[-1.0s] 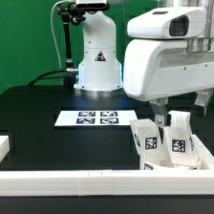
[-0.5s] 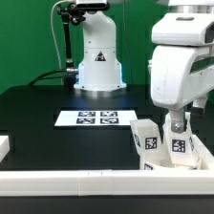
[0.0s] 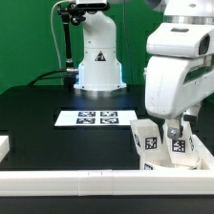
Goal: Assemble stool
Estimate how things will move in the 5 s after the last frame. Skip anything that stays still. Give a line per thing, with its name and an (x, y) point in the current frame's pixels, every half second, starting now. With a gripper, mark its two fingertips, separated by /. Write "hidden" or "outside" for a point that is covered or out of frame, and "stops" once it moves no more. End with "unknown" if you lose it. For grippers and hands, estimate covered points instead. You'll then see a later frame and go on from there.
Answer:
white stool leg: (181, 144) (178, 145) (180, 145) (181, 145) (183, 146) (185, 146) (186, 146) (187, 146) (187, 146) (190, 147) (192, 147)
gripper: (176, 137)/(190, 125) (178, 136)/(187, 129) (175, 134)/(190, 131) (171, 133)/(193, 133) (175, 131)/(198, 135) (179, 131)/(199, 136) (181, 131)/(196, 137) (180, 131)/(184, 137) (186, 131)/(183, 137) (192, 130)/(186, 137) (197, 131)/(187, 137)

